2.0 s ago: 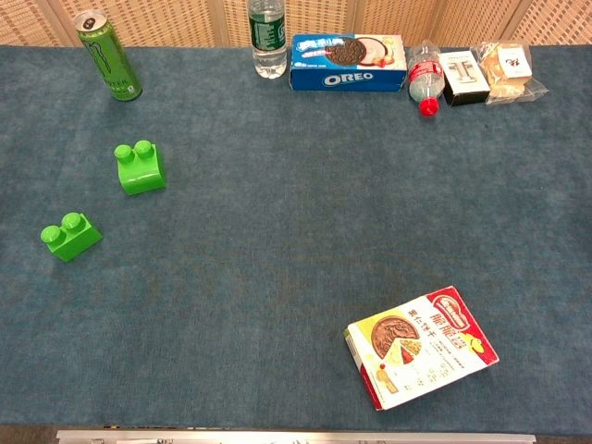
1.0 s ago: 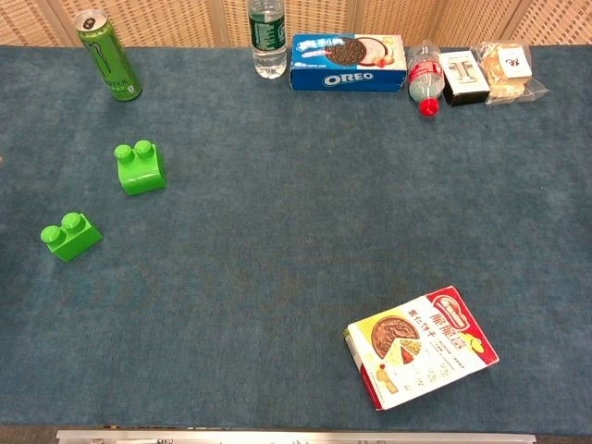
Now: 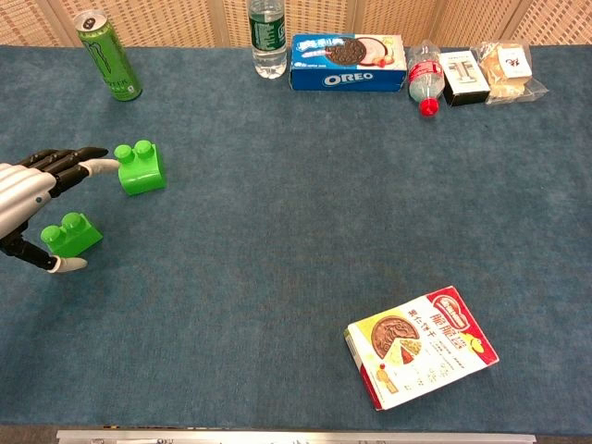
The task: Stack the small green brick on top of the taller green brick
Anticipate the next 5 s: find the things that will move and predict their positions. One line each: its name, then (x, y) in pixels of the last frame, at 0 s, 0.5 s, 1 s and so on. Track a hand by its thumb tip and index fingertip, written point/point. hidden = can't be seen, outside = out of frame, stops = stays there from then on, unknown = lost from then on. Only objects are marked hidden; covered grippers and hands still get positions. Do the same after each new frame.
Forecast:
left robot hand: (86, 264)/(118, 166) (88, 262)/(118, 169) (80, 255)/(108, 166) (73, 256)/(100, 170) (65, 249)/(87, 163) (55, 242)/(72, 155) (39, 231)/(51, 143) (36, 241)/(50, 156) (49, 245)/(62, 197) (52, 243)/(62, 206) (57, 232)/(65, 208)

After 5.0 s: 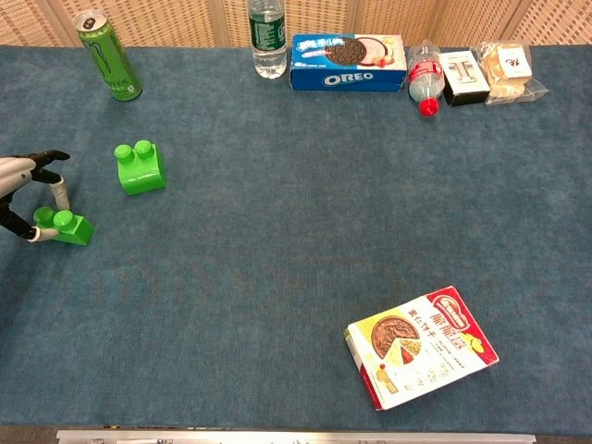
small green brick: (65, 227) (64, 228) (63, 202) (70, 164) (91, 141) (108, 140) (122, 139) (127, 140) (130, 146) stops
left robot hand: (57, 232)/(65, 208) (58, 234)/(63, 211) (58, 208)/(61, 185) (67, 169)/(67, 145) (89, 146)/(85, 122) (108, 143)/(101, 121) (123, 142)/(116, 121) (129, 142)/(121, 123) (130, 148)/(123, 128) (134, 152)/(126, 132) (126, 142)/(123, 89)

